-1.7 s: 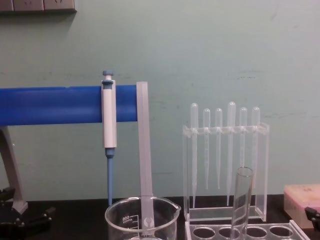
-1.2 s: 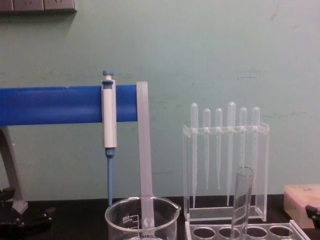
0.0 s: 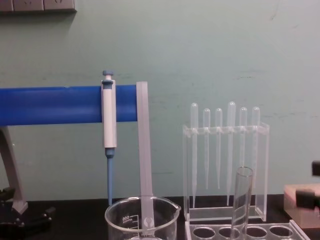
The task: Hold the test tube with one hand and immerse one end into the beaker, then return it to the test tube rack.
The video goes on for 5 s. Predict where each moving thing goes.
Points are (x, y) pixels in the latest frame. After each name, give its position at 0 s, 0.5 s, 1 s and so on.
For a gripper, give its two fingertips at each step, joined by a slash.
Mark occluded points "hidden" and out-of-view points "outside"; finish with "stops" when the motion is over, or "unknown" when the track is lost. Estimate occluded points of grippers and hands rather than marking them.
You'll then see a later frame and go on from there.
glass test tube: (239, 228) (239, 228) (239, 228) (239, 228) (240, 227) (241, 224) (240, 205) (232, 164) (205, 119) (168, 112) (149, 150)
robot's right gripper: (300, 201)/(314, 170) (269, 229)/(275, 190) (233, 218)/(241, 181) (223, 217)/(232, 182) (224, 209)/(230, 187) (228, 201)/(230, 192) (229, 180)/(232, 173) (221, 133)/(224, 129) (196, 85)/(199, 82) (143, 67)/(147, 65) (130, 115)/(134, 110)

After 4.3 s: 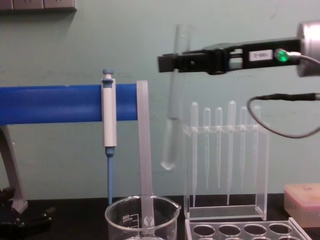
glass test tube: (176, 97) (157, 135) (146, 168) (147, 191) (148, 203) (147, 208) (146, 211) stops
robot's right gripper: (164, 66)/(168, 64) (135, 95)/(138, 91) (128, 139)/(131, 133) (130, 164)/(134, 157) (132, 178)/(136, 171) (130, 184)/(134, 177) stops

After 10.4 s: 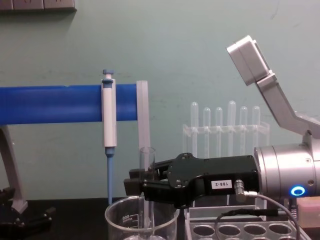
glass test tube: (146, 211) (146, 211) (146, 211) (146, 211) (146, 211) (146, 211) (144, 201) (141, 183) (150, 146) (162, 113) (195, 119)
robot's right gripper: (129, 186)/(133, 179) (129, 186)/(133, 179) (129, 186)/(133, 179) (129, 186)/(133, 179) (129, 186)/(133, 179) (129, 186)/(133, 179) (128, 185)/(132, 178) (123, 155)/(127, 148) (132, 115)/(136, 110) (147, 83)/(150, 78) (178, 86)/(181, 81)

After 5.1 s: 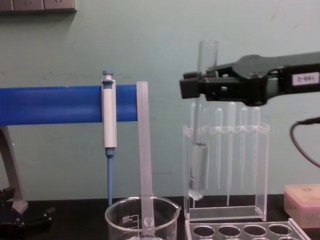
glass test tube: (202, 121) (231, 144) (245, 166) (244, 178) (242, 190) (241, 204) (240, 213) (241, 217) (242, 220) (240, 223) (238, 228)
robot's right gripper: (186, 91)/(189, 85) (215, 116)/(217, 110) (229, 138)/(231, 131) (229, 149)/(231, 142) (228, 162)/(231, 155) (225, 174)/(227, 167) (224, 190)/(226, 182) (225, 195)/(228, 186) (225, 196)/(228, 188) (223, 198)/(227, 184) (220, 208)/(230, 177)

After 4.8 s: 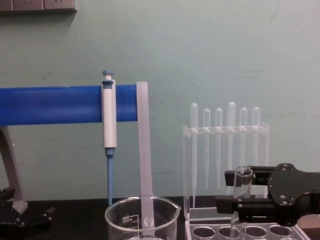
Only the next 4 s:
robot's right gripper: (220, 204)/(228, 180) (217, 202)/(228, 166) (212, 153)/(228, 119) (248, 128)/(280, 106) (252, 170)/(287, 152) (249, 178)/(284, 160) stops

